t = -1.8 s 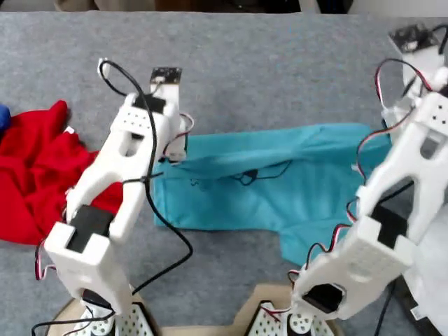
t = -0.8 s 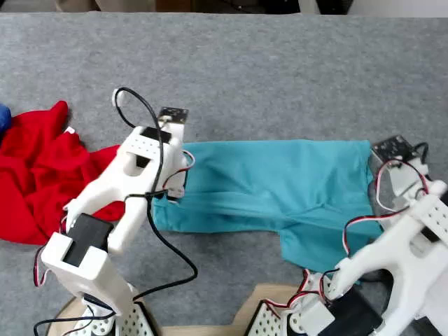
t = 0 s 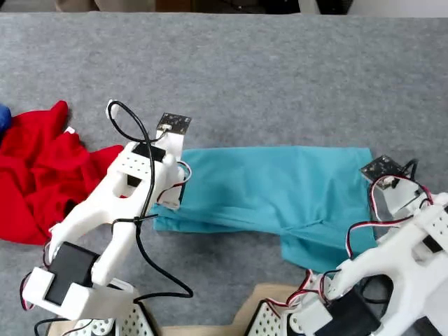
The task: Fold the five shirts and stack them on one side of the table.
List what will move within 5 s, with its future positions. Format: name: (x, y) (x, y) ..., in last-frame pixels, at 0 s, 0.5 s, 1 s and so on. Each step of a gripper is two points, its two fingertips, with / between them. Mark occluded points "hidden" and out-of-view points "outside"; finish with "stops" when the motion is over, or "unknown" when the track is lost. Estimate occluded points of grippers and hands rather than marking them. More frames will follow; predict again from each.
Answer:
teal T-shirt: (274, 197) (272, 197) (271, 197) (270, 194) (270, 189) (270, 189) (270, 186) (270, 181) stops
left gripper: (161, 210)/(167, 212) (159, 190)/(173, 191) (159, 172)/(177, 172) (165, 160)/(175, 160) (169, 148)/(177, 149) (171, 148)/(182, 150) (173, 148)/(184, 149) (173, 146)/(183, 147) (173, 146)/(182, 146) (172, 147)/(181, 148) (170, 149)/(180, 150)
right gripper: (378, 237)/(383, 234) (356, 197)/(367, 189) (338, 164)/(353, 154) (339, 156)/(348, 151) (341, 143)/(349, 139) (339, 153)/(347, 148) (340, 157)/(348, 152) (344, 154)/(351, 149) (334, 172)/(342, 167) (314, 212)/(323, 207) (312, 225)/(320, 220)

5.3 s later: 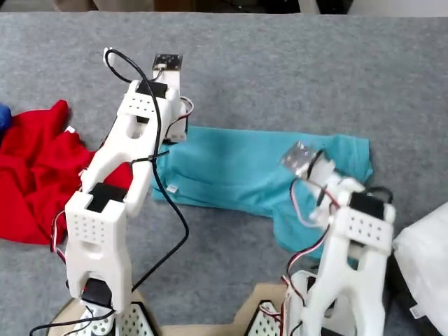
teal T-shirt: (270, 180) (271, 178) (271, 175) (272, 174) (272, 174) (272, 174) (272, 175) (271, 175) (269, 175) (269, 173) (268, 171)
left gripper: (171, 148)/(181, 148) (172, 146)/(182, 147) (173, 144)/(183, 145) (175, 143)/(184, 144) (178, 143)/(188, 144) (177, 161)/(187, 163) (177, 180)/(186, 182) (175, 186)/(185, 188) (172, 150)/(182, 150) (173, 138)/(182, 138) (170, 130)/(179, 130)
right gripper: (317, 219)/(326, 213) (326, 194)/(334, 189) (335, 170)/(343, 165) (341, 149)/(349, 144) (339, 147)/(348, 142) (331, 144)/(339, 139) (322, 141)/(329, 136) (319, 136)/(327, 132) (341, 131)/(349, 127) (351, 144)/(359, 140) (356, 143)/(364, 138)

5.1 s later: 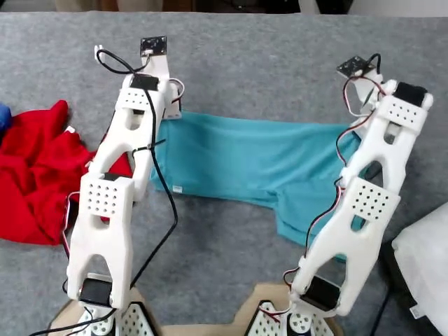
left gripper: (169, 129)/(178, 128) (173, 125)/(182, 125) (171, 122)/(181, 122) (162, 136)/(173, 136) (149, 159)/(161, 160) (140, 177)/(154, 178) stops
right gripper: (357, 141)/(365, 137) (372, 135)/(379, 131) (369, 149)/(378, 144) (343, 200)/(351, 194) (325, 233)/(336, 225) (320, 243)/(335, 231) (320, 246)/(340, 231) (326, 250)/(343, 236) (330, 256)/(346, 241) (323, 256)/(337, 240) (313, 255)/(326, 238)

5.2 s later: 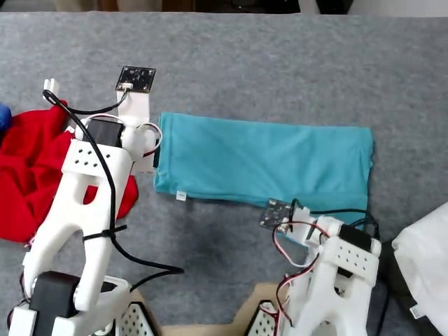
teal T-shirt: (270, 171) (270, 172) (269, 171) (267, 166) (266, 162) stops
left gripper: (140, 179)/(154, 181) (140, 179)/(154, 181) (140, 179)/(154, 181) (140, 179)/(154, 181) (140, 179)/(154, 181) (140, 179)/(154, 181) (153, 182)/(166, 184) (174, 186)/(186, 189) (175, 183)/(188, 186) (172, 178)/(186, 181) (169, 174)/(183, 176)
right gripper: (309, 254)/(321, 237) (312, 249)/(319, 240) (317, 235)/(320, 231) (324, 208)/(327, 203) (323, 176)/(325, 172) (319, 158)/(321, 153) (311, 163)/(314, 156) (298, 175)/(305, 165) (304, 175)/(312, 165) (315, 171)/(322, 161) (325, 167)/(333, 158)

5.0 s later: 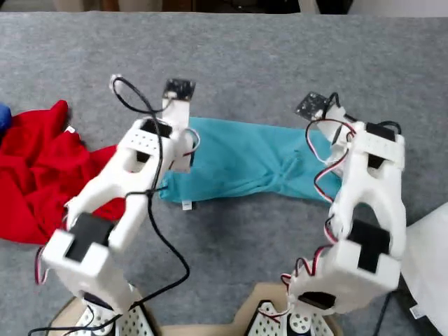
teal T-shirt: (265, 162) (265, 162) (265, 162) (264, 161) (256, 160) (243, 158) (251, 158) (272, 161) (281, 163) (279, 163) (262, 157)
left gripper: (169, 174)/(183, 176) (155, 165)/(177, 164) (141, 155)/(171, 151) (151, 157)/(175, 156) (155, 152)/(164, 153) (151, 133)/(156, 133) (191, 131)/(196, 131) (259, 151)/(263, 152) (292, 156)/(296, 157) (266, 141)/(271, 142) (207, 120)/(212, 120)
right gripper: (325, 167)/(333, 158) (330, 162)/(338, 154) (335, 158)/(343, 149) (335, 158)/(343, 149) (344, 156)/(353, 149) (368, 156)/(377, 154) (391, 165)/(401, 167) (413, 178)/(422, 182) (420, 183)/(428, 188) (393, 169)/(402, 171) (315, 166)/(325, 162)

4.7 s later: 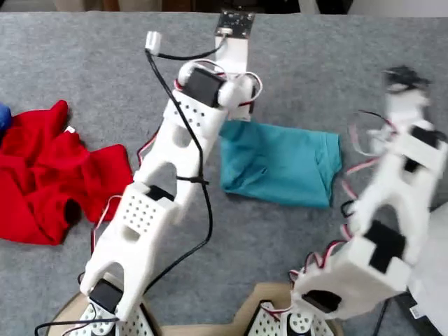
teal T-shirt: (276, 162) (252, 153) (251, 155) (251, 155) (251, 154) (251, 153) (251, 153) (251, 153) (260, 157) (272, 160) (279, 163)
left gripper: (234, 130)/(239, 131) (188, 113)/(193, 113) (186, 124)/(191, 125) (186, 124)/(191, 125) (186, 124)/(191, 125) (186, 124)/(191, 125) (186, 125)/(191, 126) (187, 126)/(192, 127) (210, 136)/(215, 137) (257, 150)/(262, 151) (286, 160)/(290, 162)
right gripper: (368, 157)/(378, 155) (280, 171)/(290, 167) (246, 160)/(254, 155) (255, 165)/(263, 160) (255, 167)/(263, 163) (253, 169)/(261, 165) (273, 155)/(282, 150) (293, 140)/(302, 135) (361, 150)/(369, 147) (411, 222)/(417, 227) (430, 251)/(436, 258)

